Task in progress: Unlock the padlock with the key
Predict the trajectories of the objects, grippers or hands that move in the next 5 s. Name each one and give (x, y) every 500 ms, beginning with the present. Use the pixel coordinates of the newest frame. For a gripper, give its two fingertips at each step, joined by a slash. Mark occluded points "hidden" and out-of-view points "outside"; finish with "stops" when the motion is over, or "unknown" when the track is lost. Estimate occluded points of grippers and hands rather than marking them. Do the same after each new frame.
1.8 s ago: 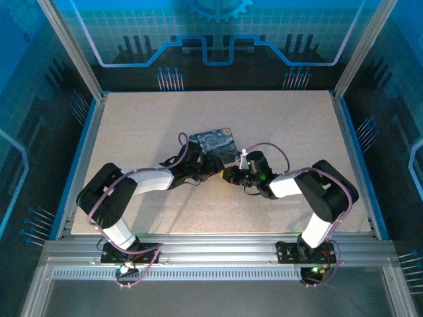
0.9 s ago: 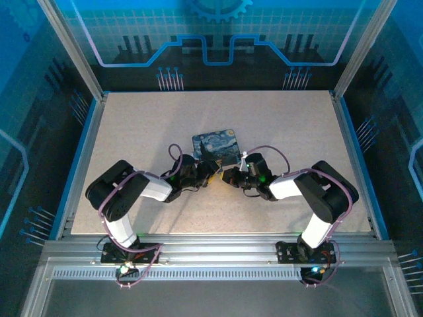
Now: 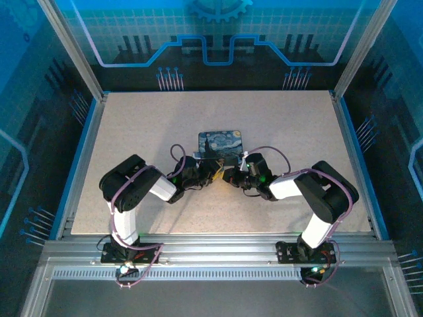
robot's right gripper: (222, 176)/(222, 176) (225, 172)/(229, 174) (230, 161)/(241, 157) (222, 176)/(229, 159) (224, 180)/(226, 169) (225, 175)/(226, 170) (225, 172)/(225, 170) stops

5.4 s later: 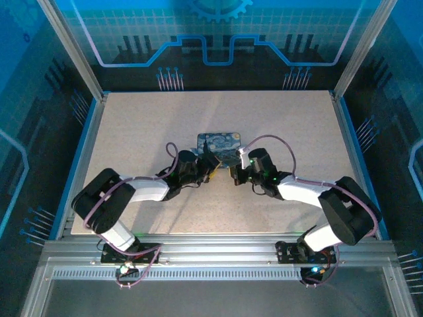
small silver key: (228, 168) (231, 174) (228, 177) (224, 179) (223, 177) (222, 174) stops
robot's left gripper: (216, 170)/(219, 163) (203, 166)/(209, 159) (192, 166)/(200, 158) (189, 154)/(201, 146) (199, 158)/(208, 153) (198, 160)/(207, 154) (198, 160)/(207, 155) (202, 162)/(210, 157) stops
robot's right gripper: (231, 169)/(231, 169) (233, 176)/(233, 176) (233, 176)/(236, 177) (233, 169)/(240, 171) (231, 160)/(238, 161) (230, 153)/(237, 153) (234, 163)/(240, 162) (231, 166)/(236, 165) (229, 167)/(233, 166) (227, 166)/(231, 165) (228, 166)/(229, 165)

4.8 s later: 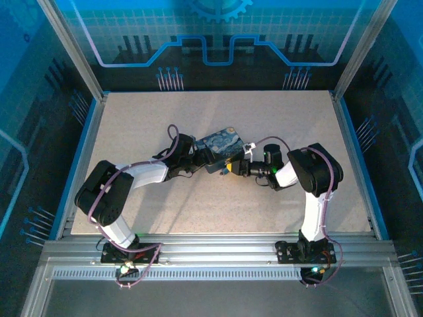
small blue padlock: (226, 170) (226, 170) (227, 169) (230, 167) (234, 166) (237, 166) (243, 168) (248, 188) (247, 196) stops
small silver key: (221, 174) (221, 174) (223, 173) (225, 171) (229, 170) (232, 170) (238, 172) (243, 192) (243, 201) stops
robot's left gripper: (204, 163)/(212, 158) (204, 163)/(212, 158) (204, 164)/(212, 159) (203, 164)/(212, 159) (200, 168)/(210, 162) (186, 164)/(199, 156) (163, 163)/(182, 153) (157, 165)/(176, 155) (157, 167)/(175, 157) (158, 169)/(178, 159) (158, 163)/(176, 152)
robot's right gripper: (227, 166)/(230, 165) (228, 166)/(229, 166) (230, 165)/(230, 165) (234, 163)/(234, 163) (238, 163)/(239, 163) (242, 162)/(242, 162) (247, 164)/(248, 164) (253, 184)/(253, 184) (251, 193)/(251, 193) (248, 188)/(251, 189) (257, 175)/(265, 177)

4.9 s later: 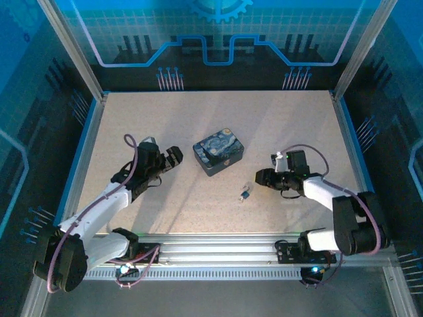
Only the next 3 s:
robot's left gripper: (158, 163)/(177, 153) (147, 154)/(166, 142) (132, 140)/(156, 133) (132, 148)/(155, 145) (130, 150)/(153, 147) (136, 148)/(158, 146) (137, 150)/(159, 149)
robot's right gripper: (255, 178)/(261, 180) (277, 159)/(290, 162) (295, 161)/(318, 166) (289, 163)/(311, 166) (278, 153)/(301, 151) (274, 149)/(296, 146) (273, 148)/(295, 145)

